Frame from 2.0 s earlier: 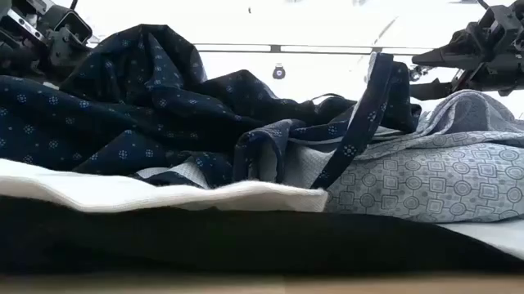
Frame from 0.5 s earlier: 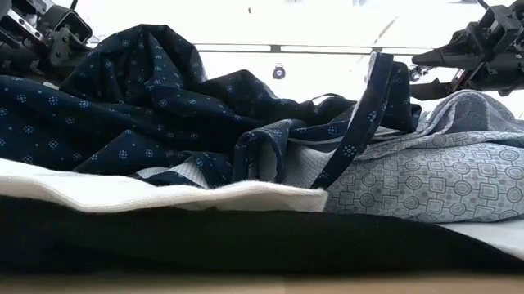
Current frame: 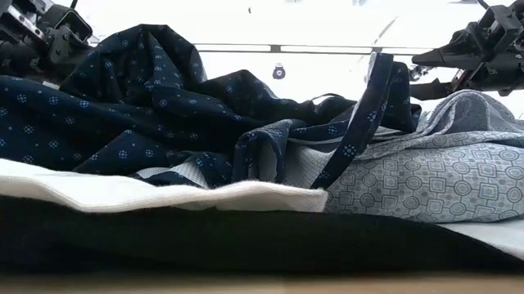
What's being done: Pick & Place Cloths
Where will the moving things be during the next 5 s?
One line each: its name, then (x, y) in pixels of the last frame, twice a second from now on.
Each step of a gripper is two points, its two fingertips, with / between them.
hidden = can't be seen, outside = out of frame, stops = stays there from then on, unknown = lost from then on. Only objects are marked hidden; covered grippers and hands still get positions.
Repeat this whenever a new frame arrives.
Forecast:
navy patterned boxer shorts: (187, 121) (187, 121) (187, 121) (187, 121) (187, 121) (188, 123) (195, 131) (201, 135) (183, 118) (166, 102) (149, 86)
robot's left gripper: (119, 63)/(119, 63) (129, 49)/(129, 49) (170, 62)/(170, 62) (168, 47)/(156, 41) (142, 44)/(88, 25) (182, 77)/(130, 71) (200, 130)/(155, 135) (189, 176)/(161, 182) (159, 180)/(154, 180) (175, 32)/(171, 29) outside

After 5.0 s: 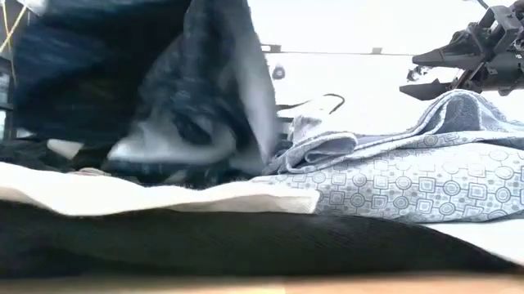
navy patterned boxer shorts: (149, 86) (226, 56) (259, 60) (255, 69) (267, 90) (269, 114) (269, 132) hidden hidden hidden hidden
robot's left gripper: outside outside outside outside/(265, 1) (276, 40)/(278, 42) (276, 84)/(277, 85) (263, 117)/(264, 118) (263, 144)/(265, 144) (259, 153)/(267, 152) (258, 119)/(276, 118) (285, 85)/(282, 72)

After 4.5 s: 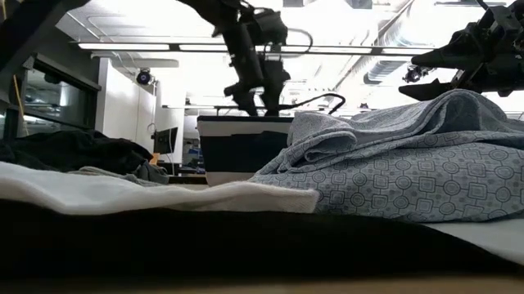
grey patterned boxer shorts: (409, 164) (409, 164) (409, 164) (409, 164) (409, 164) (409, 164) (408, 164) (403, 164) (376, 143) (369, 148) (380, 162)
robot's left gripper: (258, 119)/(276, 118) (285, 85)/(282, 72) (300, 88)/(282, 73) (323, 85)/(292, 92) (315, 110)/(289, 124) (327, 137)/(294, 155) (317, 160)/(302, 167) (303, 152)/(302, 153) (297, 44)/(296, 44) (269, 80)/(255, 72) (256, 66)/(220, 25)

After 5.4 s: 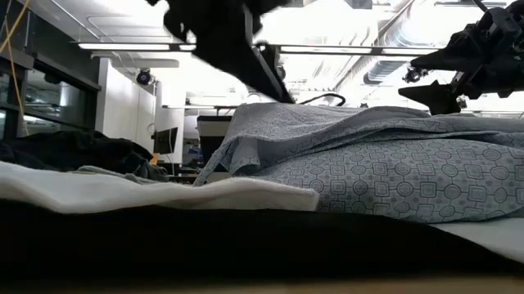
grey patterned boxer shorts: (380, 162) (390, 168) (398, 167) (376, 160) (349, 100) (329, 70) (307, 96) (278, 130) (269, 152) (273, 159) (268, 103)
white garment: (426, 224) (426, 224) (426, 224) (399, 221) (312, 146) (247, 105) (236, 132) (235, 168) (234, 182) (234, 182) (238, 180)
robot's left gripper: (293, 106)/(278, 96) (316, 160)/(308, 166) (304, 212)/(295, 229) (276, 217)/(273, 218) (271, 52)/(270, 50) outside (213, 119)/(210, 118) (228, 124)/(209, 115) (252, 141)/(221, 128) (244, 163)/(235, 162) (251, 56)/(251, 55)

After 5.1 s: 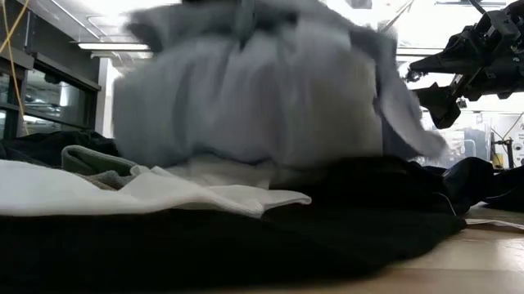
grey patterned boxer shorts: (266, 88) (284, 51) (286, 44) (285, 67) (280, 98) (273, 129) hidden hidden (258, 119) (262, 131) (264, 136)
robot's left gripper: (255, 22)/(254, 21) outside outside (275, 14)/(275, 14) (280, 76)/(280, 76) (253, 120)/(253, 120) (237, 149)/(237, 149) (245, 152)/(247, 152) (249, 118)/(258, 114) (265, 105)/(266, 104) (268, 120)/(268, 120)

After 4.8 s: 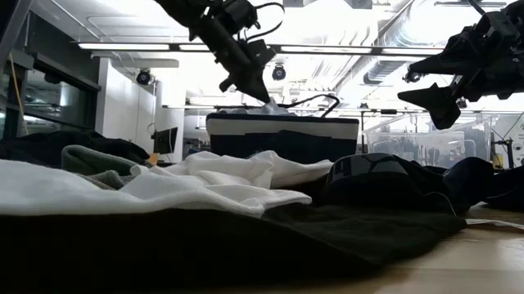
robot's left gripper: (267, 102)/(267, 102) (272, 146)/(272, 146) (268, 125)/(273, 122) (261, 106)/(272, 99) (280, 77)/(280, 77) (248, 114)/(248, 113) (226, 155)/(226, 155) (226, 135)/(226, 135) (206, 75)/(206, 75) (141, 113)/(141, 113) (107, 128)/(99, 118)

